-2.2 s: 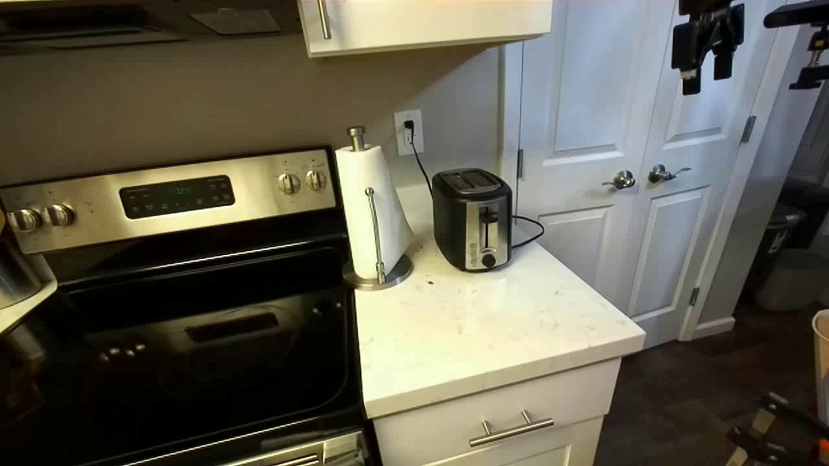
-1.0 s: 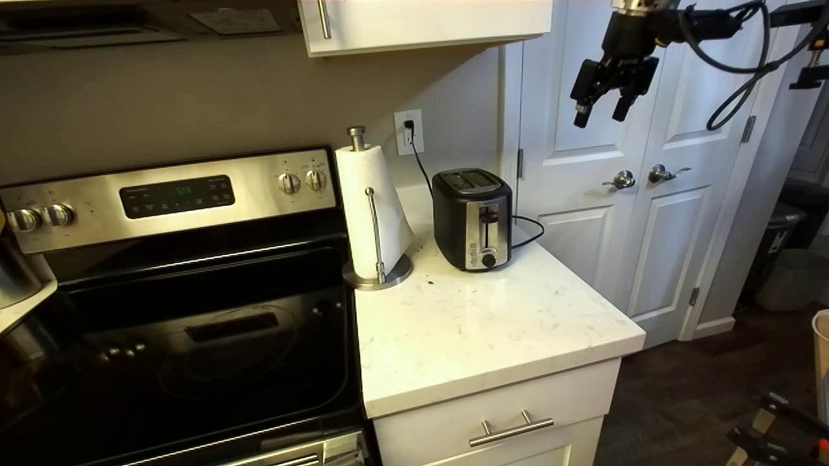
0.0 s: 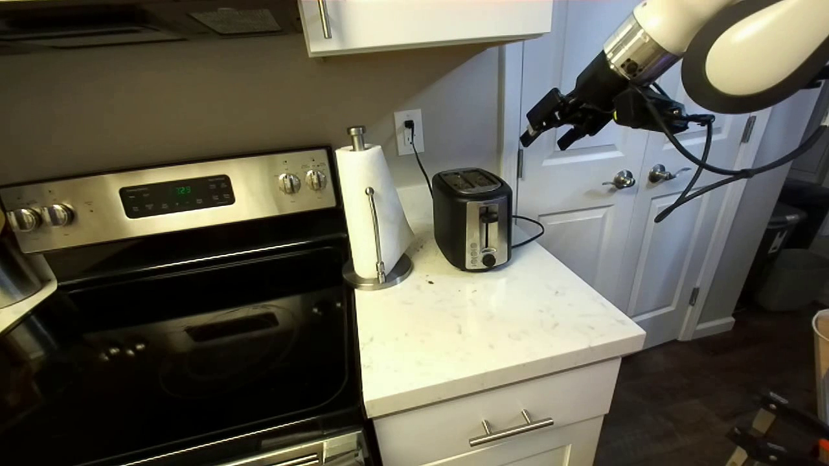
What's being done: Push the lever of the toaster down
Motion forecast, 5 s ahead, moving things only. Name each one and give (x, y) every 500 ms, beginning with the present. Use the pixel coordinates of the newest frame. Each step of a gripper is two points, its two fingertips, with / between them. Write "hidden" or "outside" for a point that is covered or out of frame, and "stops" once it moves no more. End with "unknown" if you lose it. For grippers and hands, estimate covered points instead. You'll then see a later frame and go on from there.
gripper: (559, 147)/(525, 144) (559, 147)/(525, 144) (560, 143)/(527, 134) (550, 158)/(534, 152) (534, 165)/(534, 165) (509, 150)/(509, 150) (504, 164)/(504, 164) (508, 191)/(507, 191) (495, 200)/(495, 200) (478, 208)/(477, 208) (483, 207)/(474, 209)

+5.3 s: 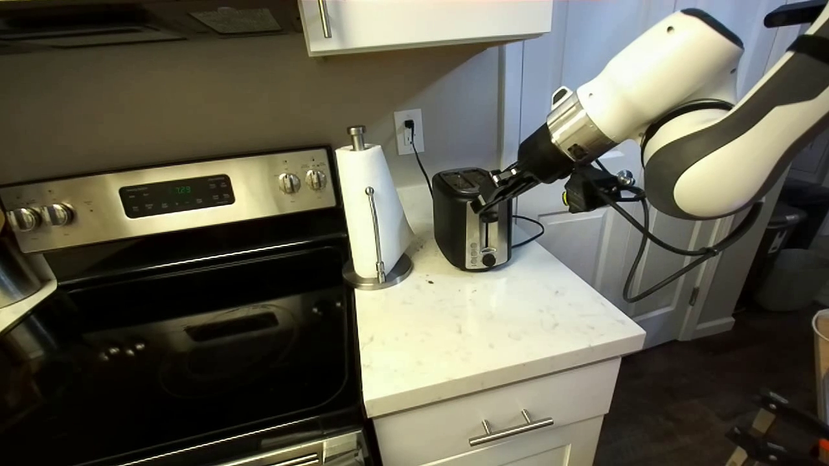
gripper: (483, 207)/(474, 209) (483, 207)/(474, 209) (485, 210)/(464, 213) (515, 220)/(481, 223) (536, 209)/(500, 211) (527, 197)/(505, 197) (512, 194)/(507, 194) (500, 214)/(500, 214) (510, 226)/(509, 226) (526, 216)/(525, 216) (514, 204)/(513, 204)

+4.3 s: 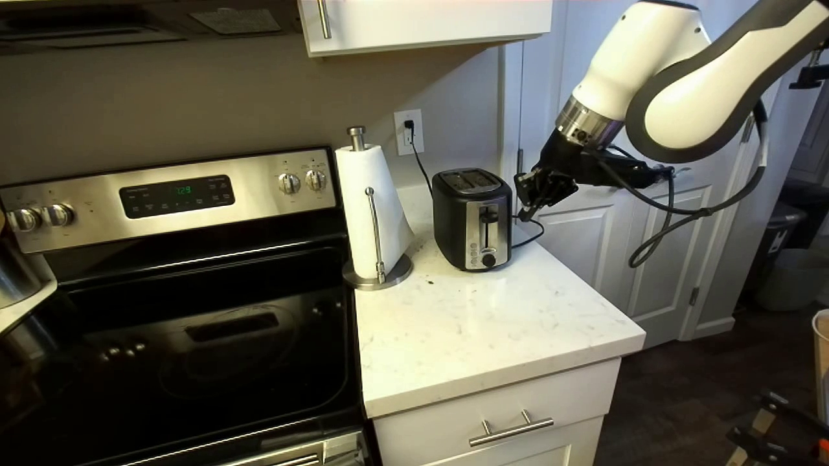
gripper: (524, 218)/(523, 218) (520, 209)/(520, 209) (503, 204)/(503, 204) (510, 201)/(510, 201) (517, 197)/(517, 197) (514, 195)/(514, 195) (506, 200)/(506, 200) (487, 206)/(486, 206) (490, 207)/(482, 207) (483, 216)/(483, 216) (517, 201)/(516, 201)

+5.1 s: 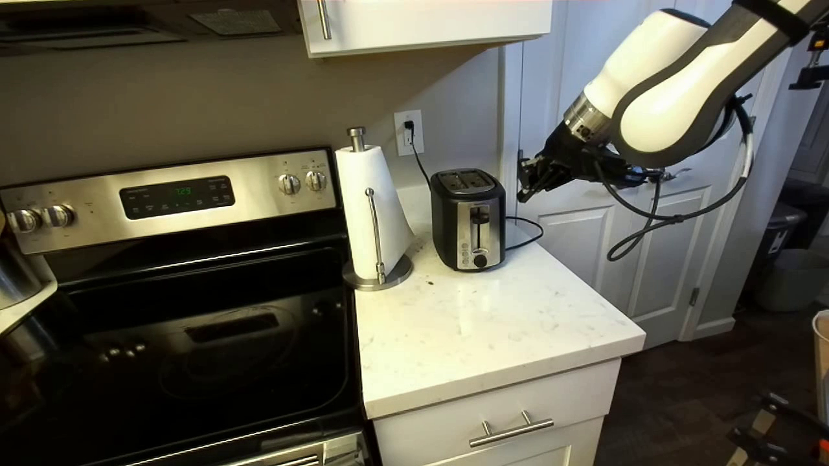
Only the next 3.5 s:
black toaster lever: (481, 216) (481, 216) (481, 221) (481, 229) (480, 241) stops
gripper: (521, 199)/(521, 199) (503, 199)/(503, 199) (490, 205)/(489, 205) (487, 232)/(487, 232) (487, 243)/(486, 243) (484, 250)/(484, 250) (498, 248)/(498, 248) (531, 280)/(531, 281)

